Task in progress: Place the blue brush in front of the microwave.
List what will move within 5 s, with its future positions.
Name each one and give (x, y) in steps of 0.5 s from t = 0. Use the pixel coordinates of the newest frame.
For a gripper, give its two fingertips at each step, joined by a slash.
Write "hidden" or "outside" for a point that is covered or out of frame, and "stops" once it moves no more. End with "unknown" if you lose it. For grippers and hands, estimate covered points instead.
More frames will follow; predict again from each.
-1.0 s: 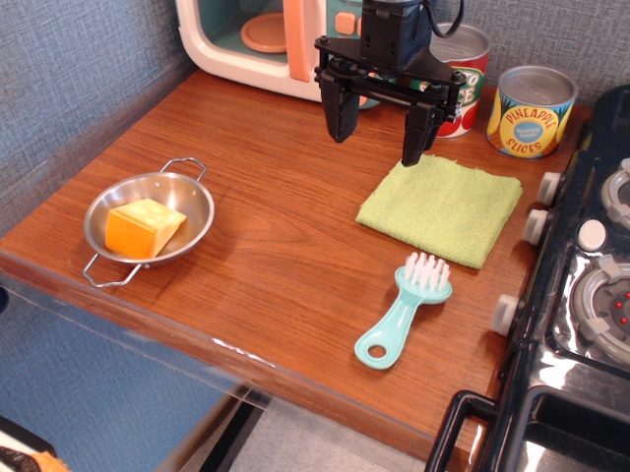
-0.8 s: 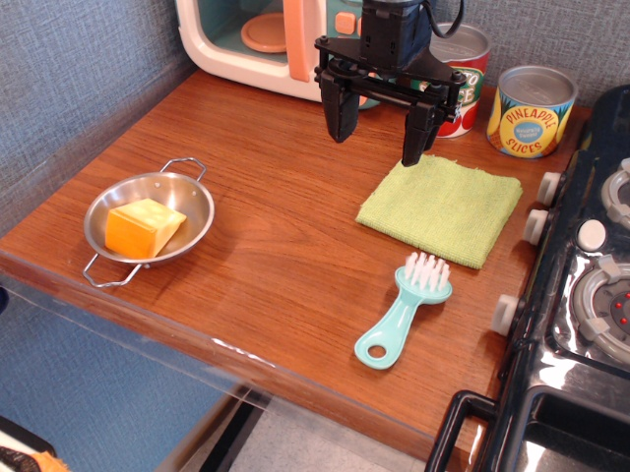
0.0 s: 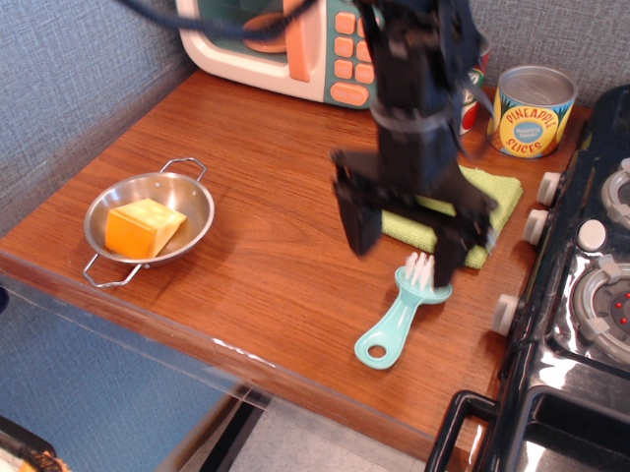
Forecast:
light blue brush: (406, 308) (409, 307) (414, 305) (421, 298) (419, 295) (367, 189) (278, 131) (268, 147) (275, 159) stops
black robot gripper: (361, 253)/(441, 285) (375, 296)/(452, 331) (387, 311)/(463, 345) (399, 310)/(453, 335) (401, 308)/(434, 327) (349, 198)/(381, 212) (256, 137)/(285, 149) (249, 160)/(276, 172) (243, 164)/(291, 180) (251, 142)/(306, 159) (276, 136)/(332, 157)

